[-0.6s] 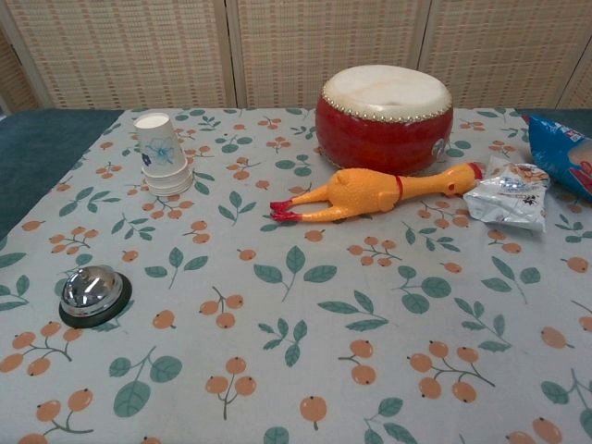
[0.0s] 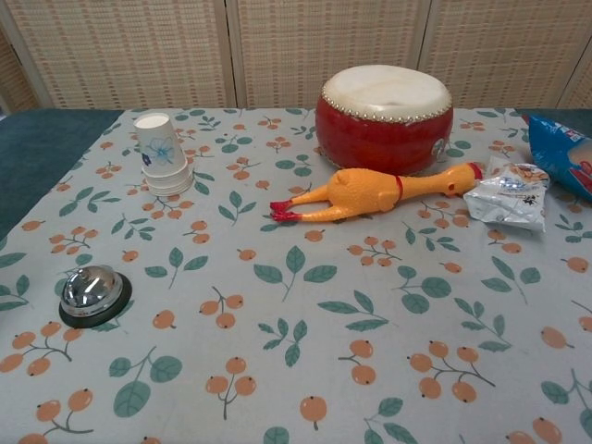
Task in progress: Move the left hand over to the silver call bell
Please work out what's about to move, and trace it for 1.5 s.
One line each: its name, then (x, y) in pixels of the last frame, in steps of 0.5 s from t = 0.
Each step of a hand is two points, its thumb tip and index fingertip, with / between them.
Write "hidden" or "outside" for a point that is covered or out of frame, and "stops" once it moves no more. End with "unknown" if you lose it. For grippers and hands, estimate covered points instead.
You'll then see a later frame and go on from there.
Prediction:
left robot hand: outside (53, 248)/(127, 205) (101, 288)/(166, 251) (40, 252)/(116, 210)

